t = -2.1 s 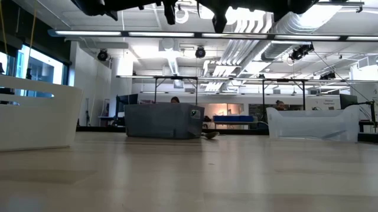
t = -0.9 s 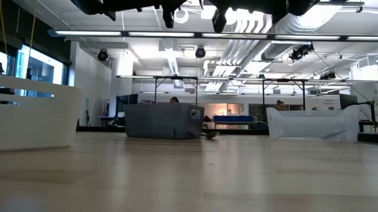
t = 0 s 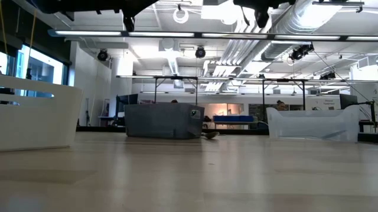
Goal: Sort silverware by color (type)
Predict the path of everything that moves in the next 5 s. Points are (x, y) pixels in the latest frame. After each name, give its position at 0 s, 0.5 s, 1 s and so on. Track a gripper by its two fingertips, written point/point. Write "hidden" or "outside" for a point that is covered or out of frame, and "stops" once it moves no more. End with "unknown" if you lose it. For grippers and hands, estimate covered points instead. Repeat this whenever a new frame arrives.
dark metal spoon: (245, 14) (239, 15) (236, 15) (237, 16) (237, 16) (238, 17) (238, 17) (261, 44) (289, 78) (295, 95) (300, 112)
robot's right gripper: (235, 3)/(235, 3) (231, 3)/(231, 3) (231, 2)/(231, 2) (231, 0)/(231, 0) (231, 1)/(231, 1) (232, 2)/(232, 2) (231, 2)/(231, 2) (239, 29)/(239, 29) (291, 84)/(291, 84) (309, 111)/(309, 111) (307, 129)/(307, 129)

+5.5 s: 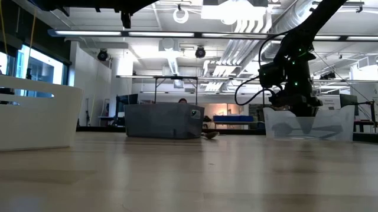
robot's right gripper: (306, 133)/(306, 133) (306, 133)/(309, 132) (307, 129)/(311, 129) (283, 82)/(287, 86) (272, 36)/(274, 42) (232, 10)/(233, 17) (228, 20)/(228, 21) (228, 12)/(228, 12) (227, 7)/(227, 7) stops

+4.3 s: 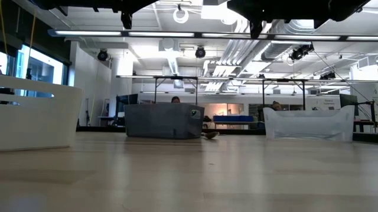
robot's right gripper: (227, 7)/(227, 7) (227, 7)/(227, 7) (227, 7)/(227, 7) (227, 9)/(227, 9) (227, 12)/(227, 12) (227, 19)/(227, 19) (227, 20)/(227, 20) (228, 24)/(228, 24) stops

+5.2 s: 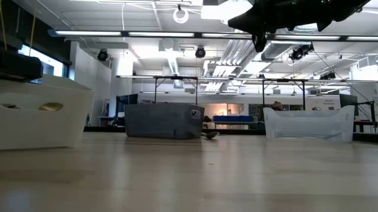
robot's right gripper: (228, 25)/(228, 25) (229, 28)/(229, 28) (229, 28)/(229, 28) (229, 28)/(229, 28) (229, 30)/(229, 30) (229, 28)/(229, 28) (230, 28)/(230, 28) (230, 30)/(230, 30) (232, 35)/(232, 35) (234, 37)/(234, 37) (235, 37)/(235, 37)

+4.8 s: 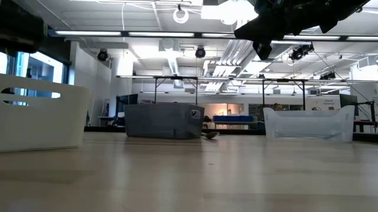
robot's left gripper: outside outside outside outside outside (13, 107)/(13, 107) outside outside outside outside outside
robot's right gripper: (235, 36)/(235, 36) (235, 39)/(235, 39) (235, 41)/(235, 41) (237, 44)/(237, 44) (237, 44)/(237, 44) (240, 47)/(240, 47) (245, 51)/(245, 51) (244, 52)/(244, 52) stops

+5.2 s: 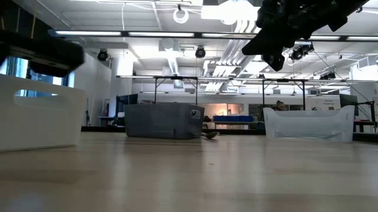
robot's left gripper: outside outside outside outside outside outside outside outside outside outside (191, 0)/outside
robot's right gripper: (243, 54)/(243, 54) (244, 55)/(244, 55) (244, 57)/(244, 57) (243, 57)/(243, 57) (243, 57)/(243, 57) (243, 57)/(243, 57) (243, 57)/(243, 57) (243, 57)/(243, 57) (244, 57)/(244, 57) (247, 53)/(247, 53) (266, 33)/(266, 33)

